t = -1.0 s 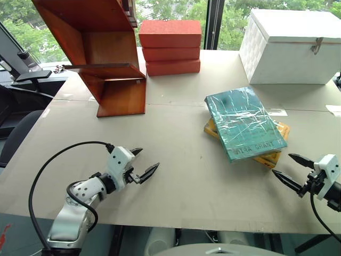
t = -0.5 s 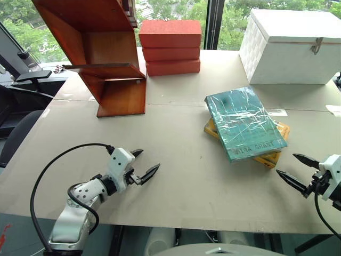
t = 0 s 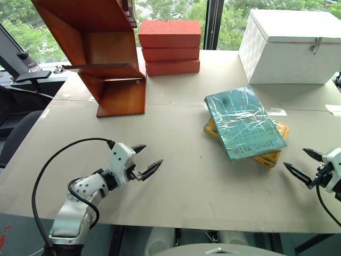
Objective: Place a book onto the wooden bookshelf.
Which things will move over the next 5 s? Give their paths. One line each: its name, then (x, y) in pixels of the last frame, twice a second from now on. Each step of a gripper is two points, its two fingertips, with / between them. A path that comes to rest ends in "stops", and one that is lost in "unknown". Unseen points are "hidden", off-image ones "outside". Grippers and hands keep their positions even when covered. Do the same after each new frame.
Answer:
teal plastic-wrapped book: (245, 123) (245, 123) (240, 124) (234, 125) (236, 126) (238, 126) (239, 119) (243, 76) (225, 33) (151, 40) (124, 46)
left gripper: (147, 145)/(163, 159) (158, 113)/(169, 140) (159, 115)/(169, 143) (160, 119)/(168, 148) (179, 131)/(192, 144) (212, 143)/(220, 142) (224, 140)/(229, 133) (219, 106)/(220, 99) (182, 58)/(188, 59) (126, 37)/(130, 33) (96, 39)/(98, 32)
right gripper: (303, 149)/(283, 163) (299, 111)/(291, 115) (276, 116)/(273, 119) (257, 121)/(256, 123) (280, 120)/(270, 137) (302, 137)/(289, 161) (311, 140)/(294, 165) (309, 126)/(293, 151) (294, 95)/(280, 119) (282, 73)/(270, 96) (279, 69)/(267, 89)

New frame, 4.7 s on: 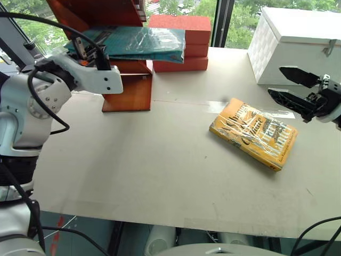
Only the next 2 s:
teal plastic-wrapped book: (129, 43) (121, 48) (113, 53) (110, 55) (110, 55)
left gripper: (109, 34)/(112, 28) (87, 43)/(88, 35) (66, 53)/(64, 42) (78, 84)/(81, 79) (139, 154)/(157, 169)
right gripper: (279, 68)/(267, 90) (278, 69)/(266, 89) (277, 70)/(265, 89) (276, 90)/(263, 109) (272, 140)/(259, 159)

